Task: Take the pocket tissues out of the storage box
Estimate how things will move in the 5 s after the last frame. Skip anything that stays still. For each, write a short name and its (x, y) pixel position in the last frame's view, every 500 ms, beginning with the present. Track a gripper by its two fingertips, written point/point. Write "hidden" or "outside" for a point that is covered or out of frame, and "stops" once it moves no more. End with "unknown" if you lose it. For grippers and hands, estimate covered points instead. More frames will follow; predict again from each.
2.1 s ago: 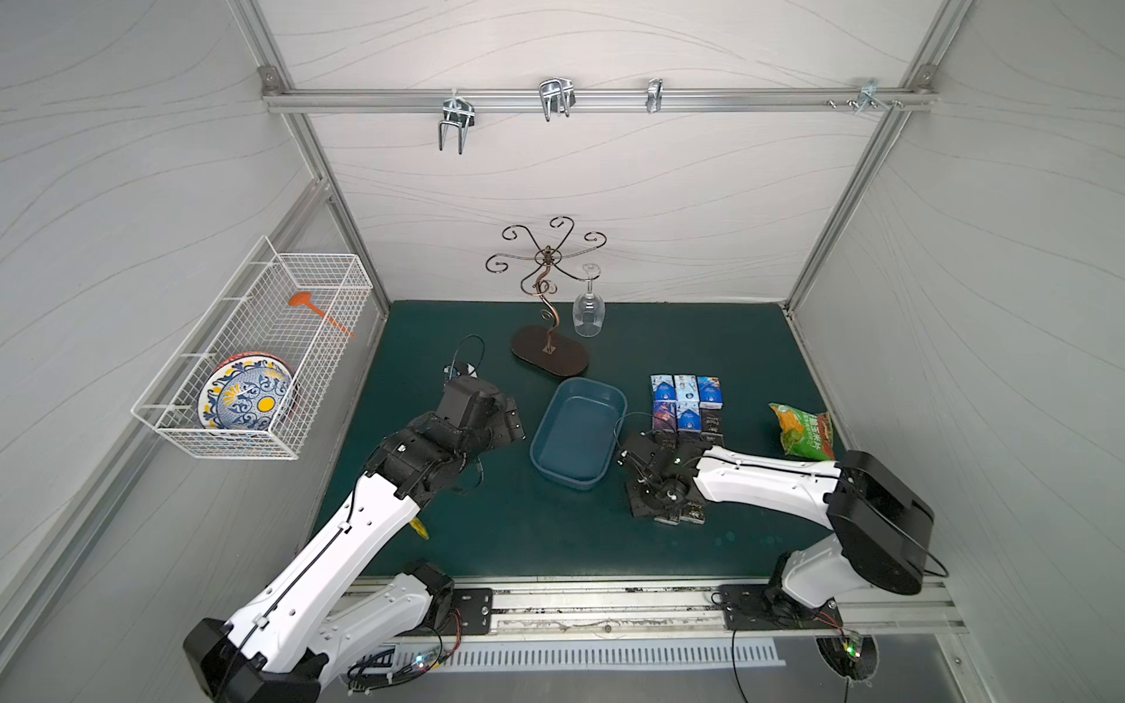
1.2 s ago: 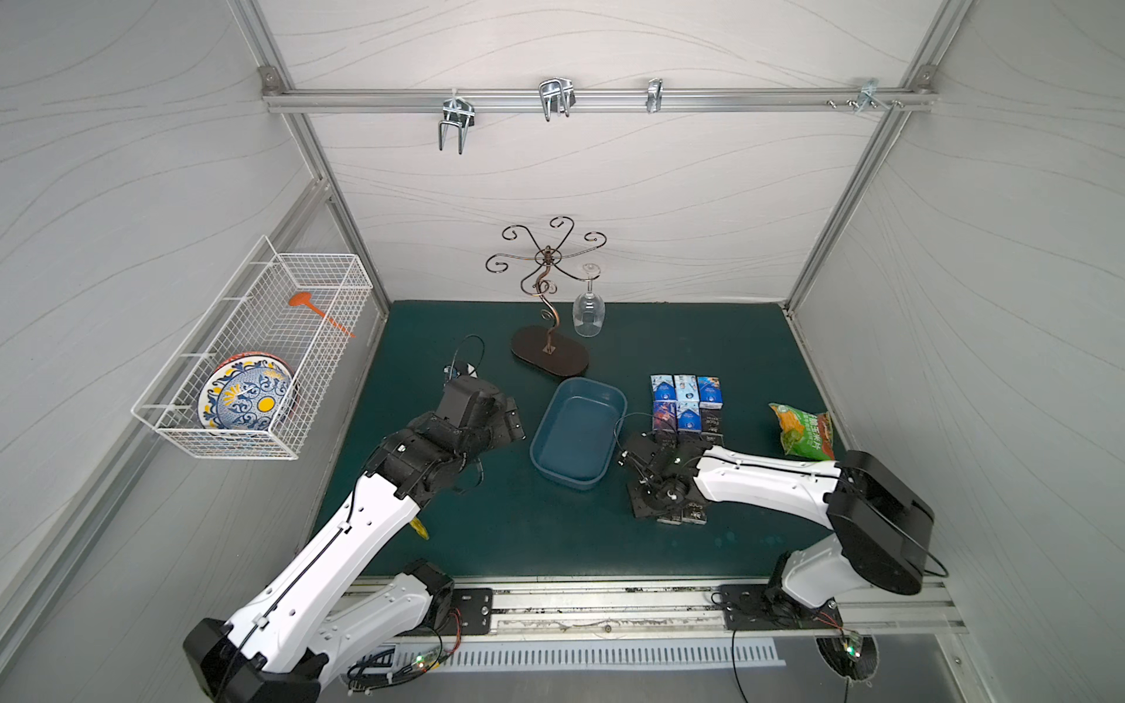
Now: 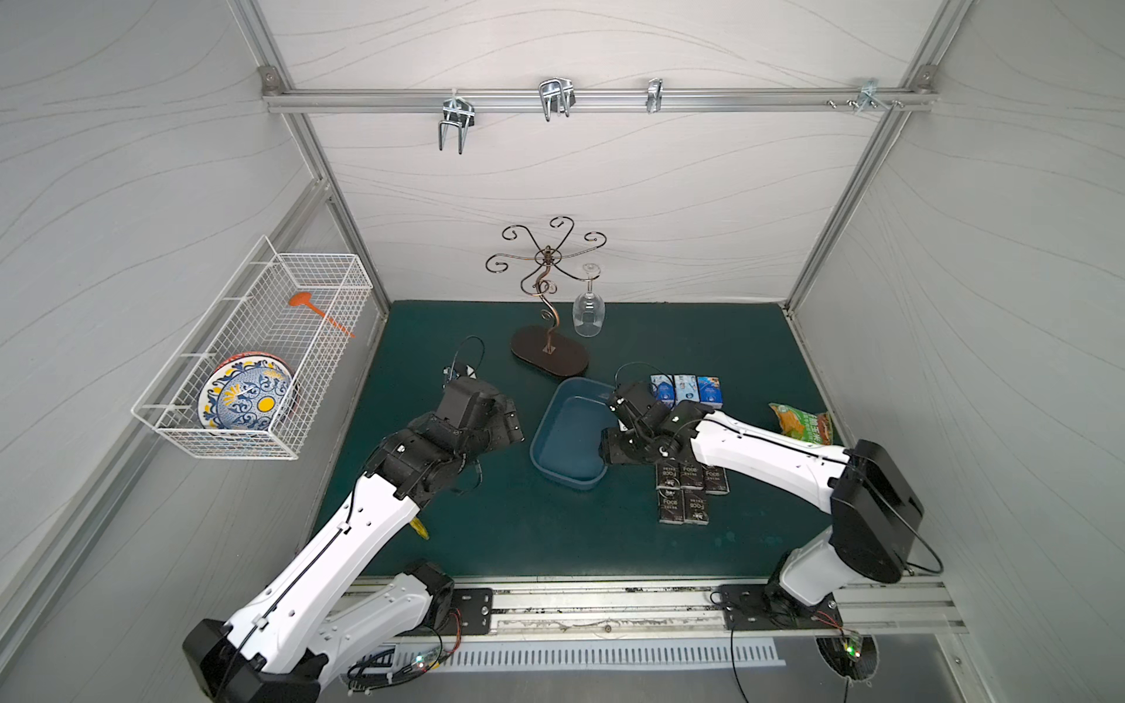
blue plastic storage box: (578, 432) (568, 431) (561, 448) (559, 457) stops
right gripper: (606, 462)/(626, 462) (599, 451)/(611, 451) (593, 454)/(604, 458) (594, 452)/(607, 459) (613, 481)/(624, 491) (611, 489)/(620, 501) (600, 475)/(610, 488) (605, 473)/(613, 485) (601, 471)/(610, 482) (597, 466)/(607, 477) (593, 450)/(607, 460)

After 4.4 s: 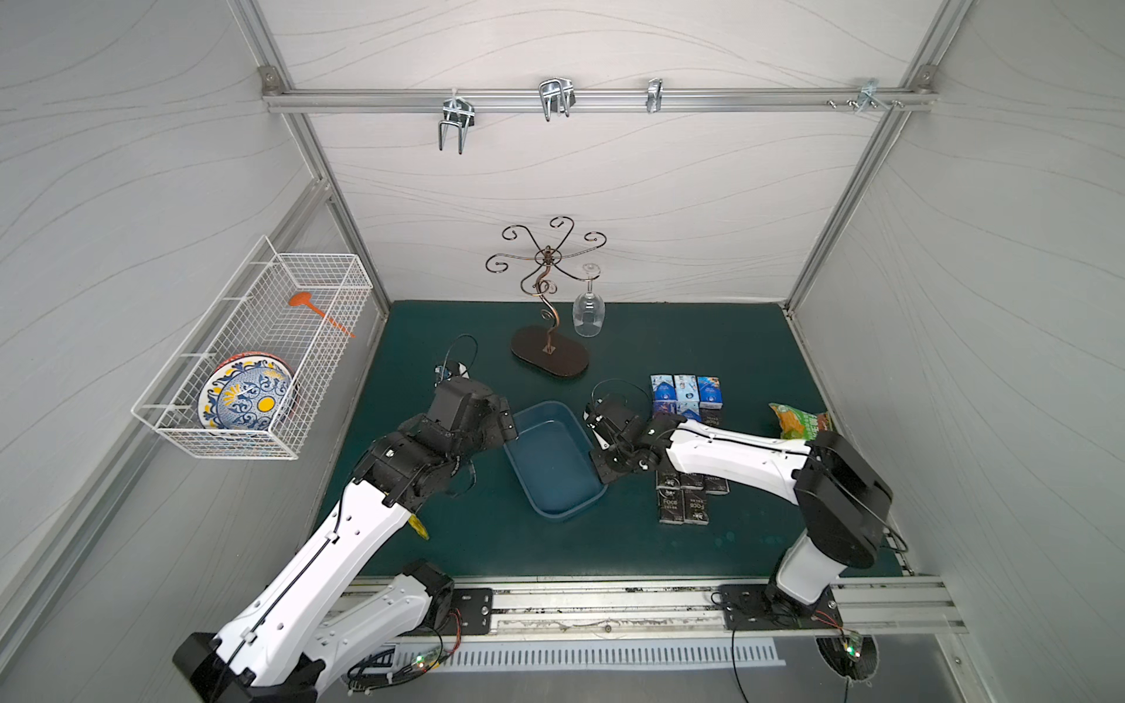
right gripper: (598, 469)/(606, 480) (593, 454)/(607, 463) (589, 438)/(608, 447) (584, 429)/(605, 435) (579, 432)/(602, 434) (593, 439)/(609, 446) (607, 447)/(616, 459) (605, 448)/(612, 459) (599, 444)/(610, 453) (590, 434)/(607, 439) (581, 422)/(601, 425)

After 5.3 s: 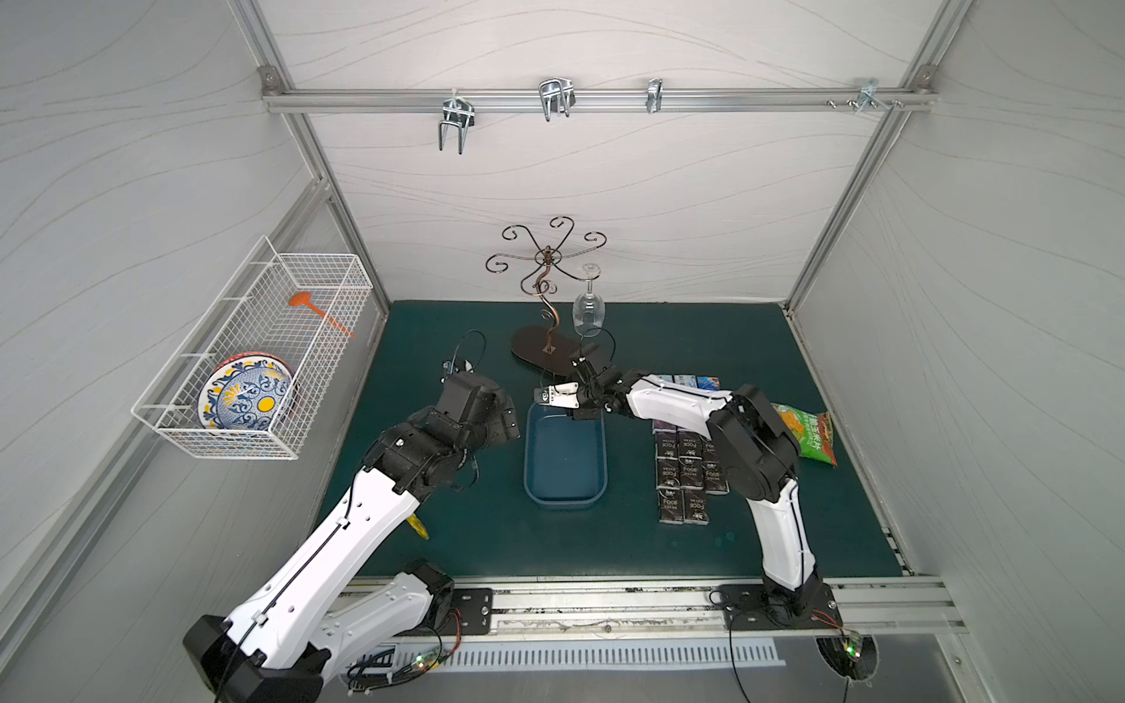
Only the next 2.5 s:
left gripper: (517, 434)/(501, 443) (515, 428)/(500, 436) (517, 406)/(501, 415) (512, 409)/(499, 417) (476, 415)/(471, 429) (484, 416)/(480, 429)
right gripper: (575, 417)/(596, 418) (571, 426)/(593, 429) (638, 418)/(656, 434) (749, 415)/(752, 432) (724, 418)/(728, 436) (716, 412)/(718, 430)

